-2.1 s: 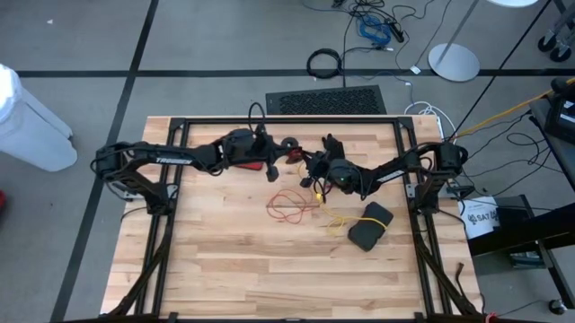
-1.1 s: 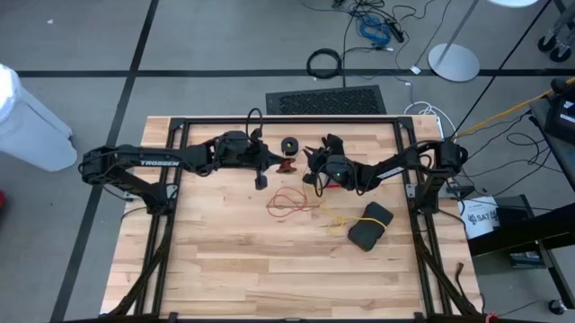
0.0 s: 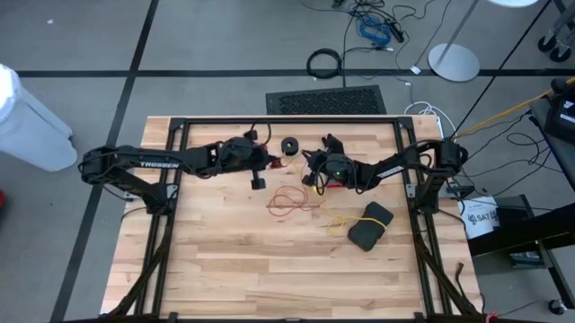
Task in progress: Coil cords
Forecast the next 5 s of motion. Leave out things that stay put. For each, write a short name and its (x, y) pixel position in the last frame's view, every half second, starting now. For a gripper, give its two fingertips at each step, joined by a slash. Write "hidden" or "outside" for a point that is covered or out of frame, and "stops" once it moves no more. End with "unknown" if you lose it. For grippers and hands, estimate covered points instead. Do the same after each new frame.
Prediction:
red wire spool: (276, 163) (273, 171) (285, 153) (289, 148) (292, 147) (294, 145) (296, 147) (292, 156) (290, 158) stops
robot's left gripper: (276, 158)/(276, 158) (276, 167)/(276, 167) (284, 149)/(284, 149) (289, 143)/(289, 143) (293, 136)/(293, 136) (296, 135)/(296, 135) (295, 141)/(295, 141) (289, 154)/(289, 154) stops
robot's right gripper: (302, 151)/(302, 151) (301, 151)/(301, 151) (296, 153)/(296, 153) (291, 153)/(291, 153) (291, 153)/(291, 153) (291, 153)/(291, 153) (294, 151)/(294, 151) (299, 148)/(299, 148) (299, 150)/(299, 149) stops

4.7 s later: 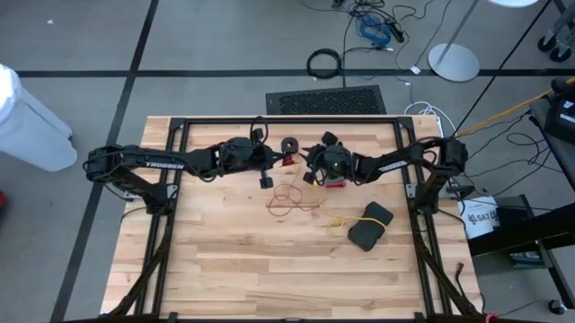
robot's right gripper: (299, 153)/(301, 149) (303, 155)/(305, 151) (301, 157)/(302, 154) (299, 152)/(301, 149) (300, 152)/(300, 152) (302, 152)/(302, 152) (304, 156)/(305, 153) (304, 158)/(305, 156) (305, 163)/(306, 160) (310, 162)/(310, 159) (308, 167)/(308, 165)

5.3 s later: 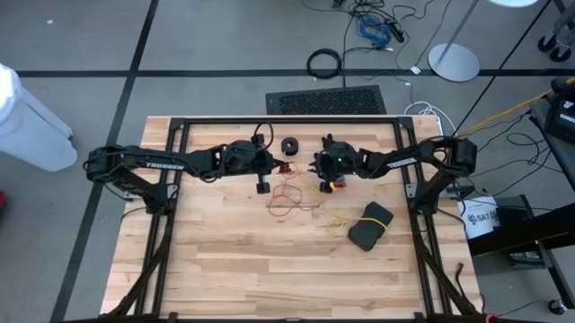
red wire spool: (284, 168) (283, 169) (277, 172) (281, 164) (289, 152) (296, 144) (302, 138) (302, 140) (299, 143) (295, 147) (290, 151)
robot's left gripper: (283, 163)/(283, 163) (283, 163)/(283, 163) (278, 167)/(278, 167) (282, 161)/(282, 161) (288, 147)/(288, 147) (295, 138)/(295, 138) (299, 132)/(299, 132) (303, 131)/(303, 131) (303, 129)/(303, 129) (293, 142)/(293, 142) (288, 150)/(288, 150)
robot's right gripper: (308, 169)/(309, 165) (309, 169)/(309, 168) (309, 162)/(309, 162) (309, 160)/(309, 160) (303, 157)/(303, 157) (299, 151)/(299, 151) (297, 150)/(297, 150) (297, 150)/(297, 150) (300, 147)/(300, 147) (297, 150)/(298, 149) (295, 153)/(296, 152)

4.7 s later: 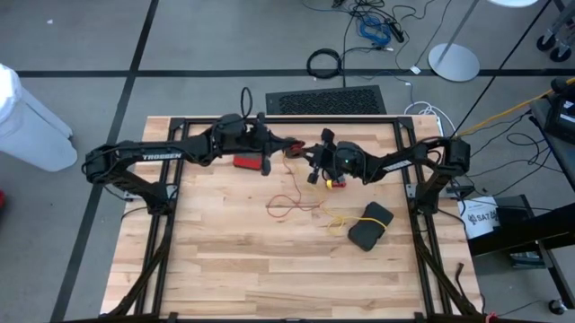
red wire spool: (294, 149) (288, 152) (282, 154) (282, 151) (291, 139) (299, 127) (303, 124) (306, 124) (309, 130) (307, 138) (299, 149)
robot's left gripper: (292, 143)/(292, 143) (285, 153)/(285, 153) (278, 157)/(278, 157) (285, 142)/(285, 142) (293, 130)/(293, 130) (296, 123)/(296, 123) (296, 117)/(296, 117) (298, 115)/(298, 115) (301, 115)/(301, 115) (304, 132)/(304, 132) (295, 145)/(295, 145)
robot's right gripper: (296, 151)/(297, 149) (295, 155)/(296, 154) (296, 156)/(296, 156) (292, 151)/(292, 151) (295, 140)/(295, 140) (295, 138)/(295, 138) (293, 135)/(293, 134) (293, 132)/(293, 132) (291, 135)/(291, 135) (306, 137)/(306, 137) (304, 159)/(305, 156)

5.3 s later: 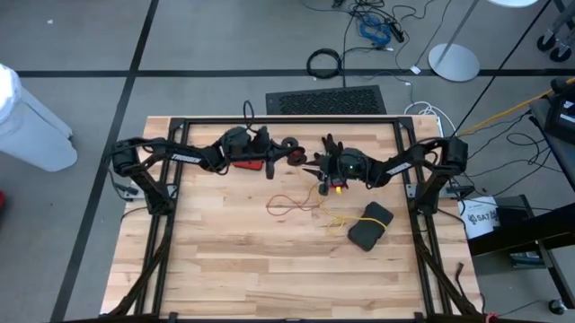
red wire spool: (296, 157) (295, 163) (295, 166) (295, 167) (294, 170) (293, 172) (292, 167) (296, 152) (298, 144) (301, 139) (296, 151)
robot's left gripper: (293, 151)/(293, 151) (293, 158)/(293, 158) (293, 160)/(293, 161) (292, 161)/(292, 161) (292, 164)/(292, 164) (292, 164)/(292, 165) (290, 164)/(290, 165) (295, 149)/(295, 149) (292, 135)/(292, 135) (295, 131)/(295, 131) (293, 146)/(293, 146)
robot's right gripper: (303, 168)/(304, 164) (304, 176)/(305, 171) (316, 175)/(316, 171) (318, 177)/(318, 173) (321, 178)/(321, 175) (321, 170)/(321, 170) (319, 161)/(319, 161) (309, 158)/(309, 158) (291, 156)/(291, 156) (291, 150)/(291, 150) (292, 164)/(292, 163)

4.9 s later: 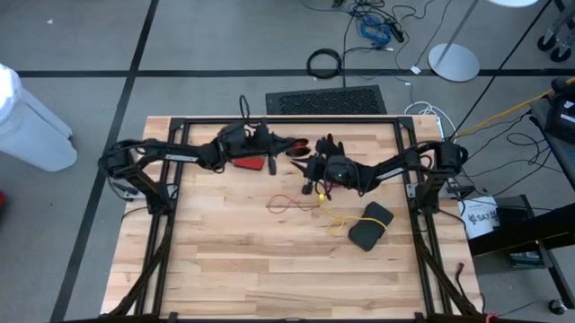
red wire spool: (298, 148) (287, 162) (287, 164) (287, 166) (290, 167) (291, 166) (283, 176) (280, 171) (283, 167) (286, 160) (289, 153)
robot's left gripper: (296, 142)/(296, 142) (285, 155)/(285, 155) (285, 157)/(285, 157) (285, 159)/(285, 159) (289, 160)/(288, 160) (289, 158)/(289, 159) (282, 169)/(282, 169) (277, 167)/(277, 168) (280, 168)/(280, 168) (276, 165)/(276, 165) (285, 150)/(285, 150)
robot's right gripper: (291, 160)/(292, 159) (293, 176)/(293, 175) (300, 182)/(300, 181) (301, 183)/(301, 182) (300, 185)/(300, 183) (300, 183)/(300, 182) (300, 173)/(300, 173) (297, 172)/(297, 172) (303, 171)/(303, 171) (304, 165)/(304, 165) (294, 158)/(294, 158)

